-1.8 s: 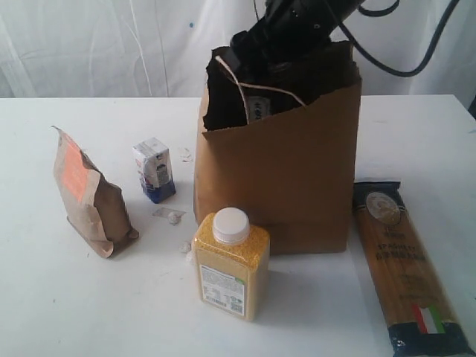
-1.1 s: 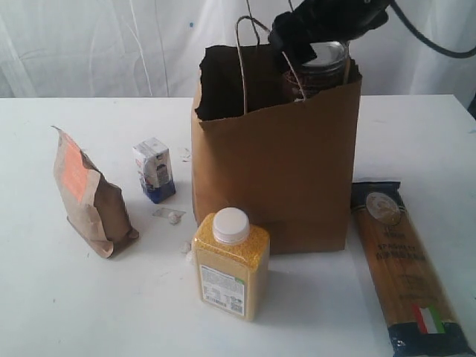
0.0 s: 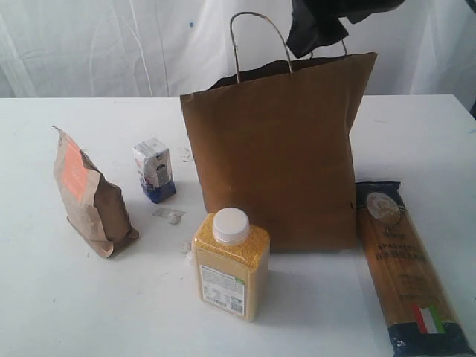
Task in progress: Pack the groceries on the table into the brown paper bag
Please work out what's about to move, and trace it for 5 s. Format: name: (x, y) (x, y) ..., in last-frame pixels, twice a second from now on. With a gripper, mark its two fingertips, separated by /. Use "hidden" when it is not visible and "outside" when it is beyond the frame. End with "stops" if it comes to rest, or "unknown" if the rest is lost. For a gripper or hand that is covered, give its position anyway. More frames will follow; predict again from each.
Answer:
brown paper bag with handles: (277, 155) (277, 155) (277, 155) (277, 155) (279, 155) (283, 155) stops
robot's right gripper: (298, 27)/outside (335, 68)/(359, 17) (315, 72)/(329, 23) (305, 70)/(315, 24) (312, 100)/(315, 64) (336, 83)/(337, 83) (348, 117)/(348, 116) (351, 115)/(351, 114) (337, 129)/(351, 101) (356, 112)/(374, 73) (409, 62)/(436, 14)

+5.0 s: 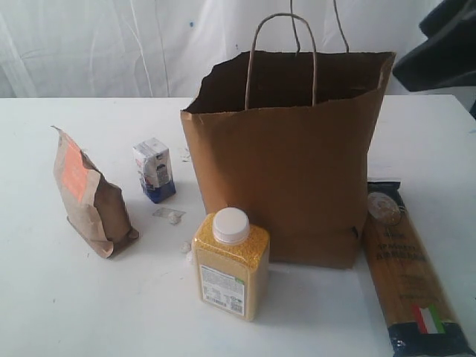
yellow grain bottle with white cap: (231, 266) (231, 266) (231, 266) (230, 267) (231, 267) (237, 268) (322, 155) (407, 41) (375, 15) (306, 43) (281, 80)
robot's right gripper: (409, 62)/(436, 14) (313, 254)/(335, 185) (240, 271)/(262, 211) (228, 267)/(249, 216) (227, 265)/(245, 227) (227, 262)/(246, 223) (287, 199)/(314, 144) outside outside (275, 1)/outside (258, 58)/(288, 32)

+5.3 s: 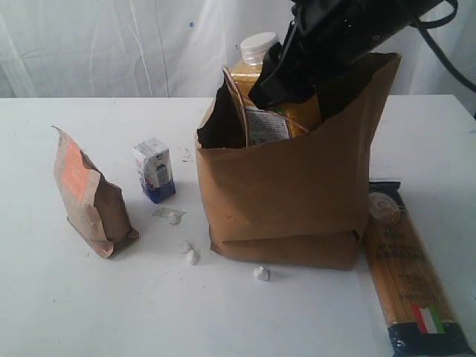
yellow grain bottle with white cap: (277, 100) (276, 100) (276, 100) (278, 101) (281, 105) (286, 102) (303, 86) (299, 91) (288, 103) hidden hidden
brown paper bag with handles: (293, 162) (293, 162) (292, 162) (293, 163) (294, 163) (295, 163) (291, 161) (289, 159) (288, 156) stops
robot's right gripper: (254, 82)/(282, 56) (252, 83)/(281, 57) (253, 82)/(282, 56) (255, 83)/(285, 58) (261, 87)/(291, 61) (267, 91)/(298, 64) (288, 65)/(319, 34) (281, 75)/(315, 42) (284, 67)/(327, 24) (308, 84)/(341, 28) (311, 70)/(341, 17)

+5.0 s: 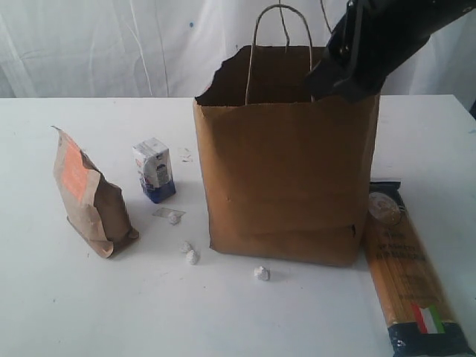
small white lump: (262, 273) (262, 273) (262, 273) (262, 273) (262, 273) (262, 273) (261, 273) (260, 273) (247, 275) (244, 277) (244, 277)
robot's right gripper: (311, 70)/(341, 17) (346, 22)/outside (387, 236)/(420, 190) (303, 293)/(325, 261) (298, 273)/(321, 247) (280, 283)/(300, 254) (253, 276)/(272, 249) (250, 282)/(269, 256) (246, 277)/(258, 262) (238, 269)/(238, 269) (252, 251)/(252, 250)

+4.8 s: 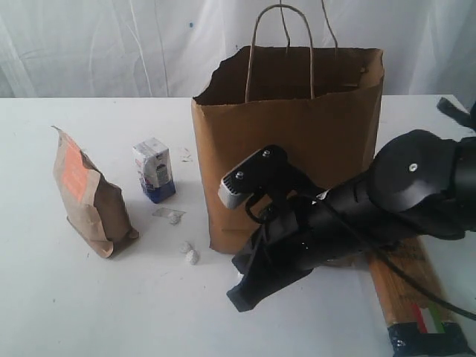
small white lump: (244, 277) (244, 277) hidden (244, 277) hidden hidden hidden hidden hidden hidden (350, 61)
robot's right gripper: (238, 249)/(238, 249) (247, 273)/(270, 252) (240, 273)/(263, 252) (244, 275)/(267, 253) (241, 272)/(264, 251) (228, 277)/(251, 255) (232, 269)/(242, 260) (237, 296)/(245, 288) (293, 182)/(303, 175) (381, 6)/(394, 1) (344, 13)/(353, 11)

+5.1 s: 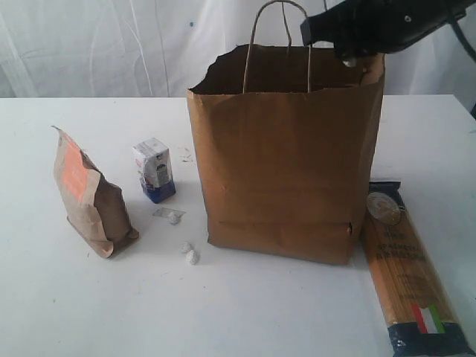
robot's right gripper: (342, 30)/(351, 29) (331, 21)/(377, 11) (347, 5)/outside (318, 201)/(355, 174) (270, 306)/(300, 258) outside/(214, 334) (148, 253)/(178, 222) (152, 227)/(180, 196) (139, 292)/(174, 267) (139, 332)/(173, 303) (181, 272)/(213, 246)

